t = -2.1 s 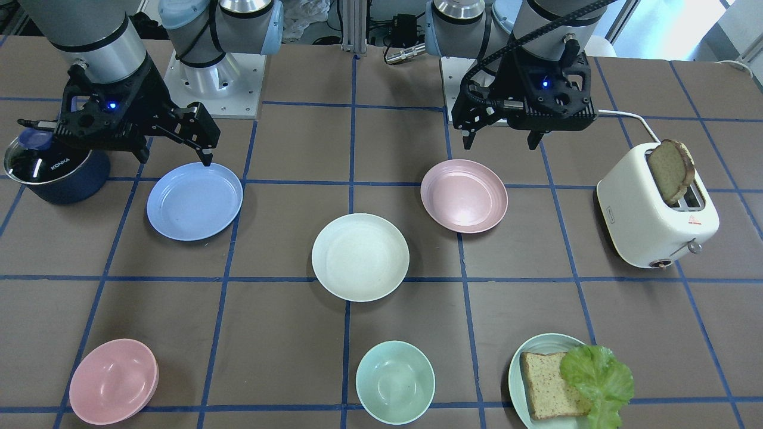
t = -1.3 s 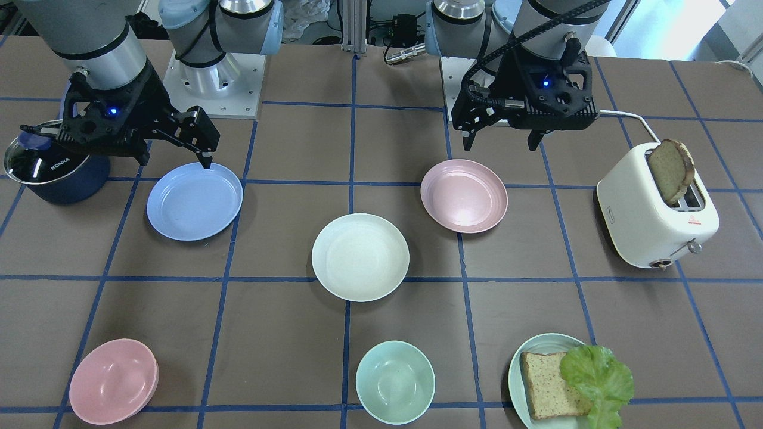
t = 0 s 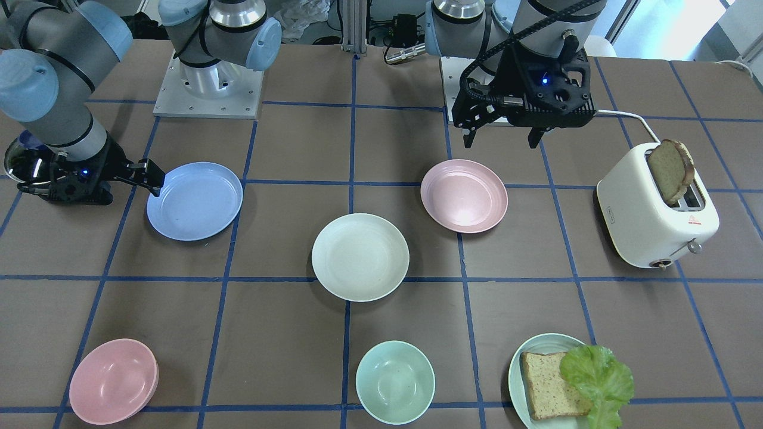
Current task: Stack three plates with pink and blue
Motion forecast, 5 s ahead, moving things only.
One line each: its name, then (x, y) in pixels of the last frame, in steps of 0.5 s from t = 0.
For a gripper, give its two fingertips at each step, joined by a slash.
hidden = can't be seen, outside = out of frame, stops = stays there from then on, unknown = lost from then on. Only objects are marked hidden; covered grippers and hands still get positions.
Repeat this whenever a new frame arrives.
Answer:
blue plate: (194, 201) (196, 199) (197, 197) (198, 196) (186, 202) (173, 209) (157, 216) (152, 222) (148, 227) (145, 233) (145, 234)
pink plate: (464, 195) (464, 195) (464, 195) (464, 195) (464, 195) (464, 196) (463, 200) (434, 214) (401, 230) (369, 245) (363, 250)
robot's left gripper: (529, 143)/(470, 144) (524, 144)/(466, 145) (491, 165)/(442, 165) (460, 187)/(419, 187) (444, 189)/(408, 188) (433, 191)/(411, 190) (424, 198)/(420, 198) (427, 215)/(425, 215) (388, 233)/(386, 233) (327, 244)/(325, 244) (318, 239)/(316, 239)
robot's right gripper: (158, 193)/(112, 191) (172, 188)/(132, 187) (172, 187)/(141, 187) (164, 192)/(160, 192) (153, 195)/(149, 195) (129, 202)/(126, 202) (107, 209)/(105, 210) (99, 217)/(96, 217) (90, 222)/(88, 222) stops

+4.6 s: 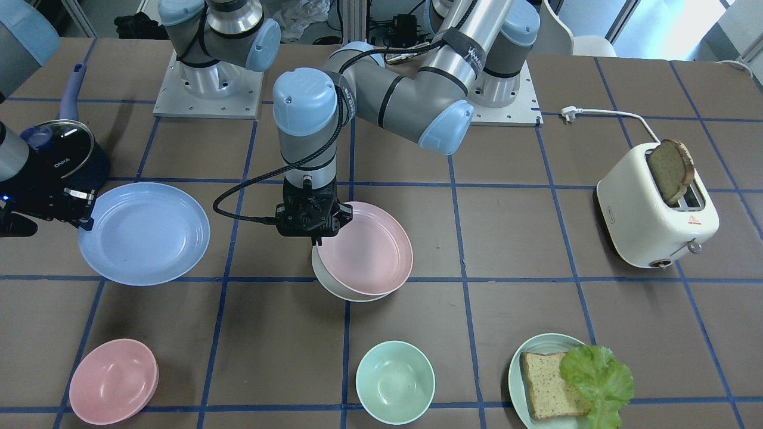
blue plate: (144, 234) (145, 234) (145, 234) (145, 234) (199, 230) (256, 227) (294, 227) (308, 231) (322, 235) (332, 240) (340, 245)
robot's left gripper: (322, 244)/(319, 244) (319, 239)/(317, 239) (325, 243)/(313, 243) (352, 241)/(305, 242) (432, 204)/(378, 203) (501, 146)/(442, 144) (517, 143)/(459, 143) stops
robot's right gripper: (91, 225)/(88, 225) (90, 226)/(88, 226) (89, 226)/(87, 226) (92, 226)/(89, 226) (126, 225)/(123, 225) (202, 220)/(200, 220) (250, 212)/(248, 212) (265, 216)/(263, 216) (275, 215)/(273, 214) (301, 232)/(299, 232) (308, 233)/(306, 232)

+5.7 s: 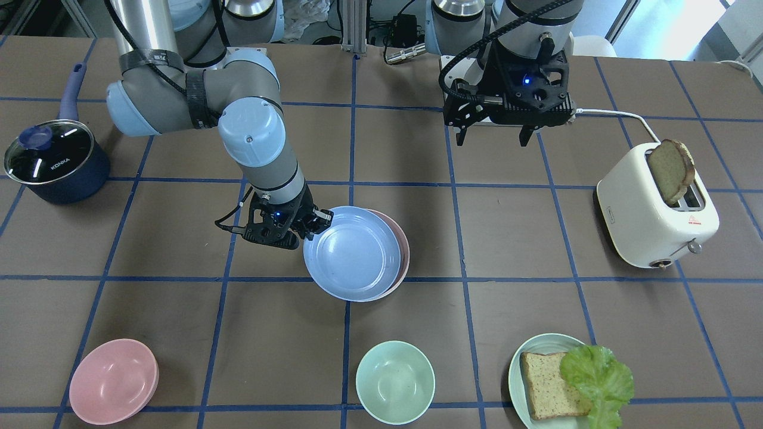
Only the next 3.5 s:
robot's right gripper: (309, 234)/(307, 234) (304, 245)/(280, 241) (228, 258)/(185, 256) (188, 219)/(126, 219) (193, 158)/(130, 158) (200, 154)/(138, 154) (199, 160)/(136, 160) (198, 162)/(135, 162)

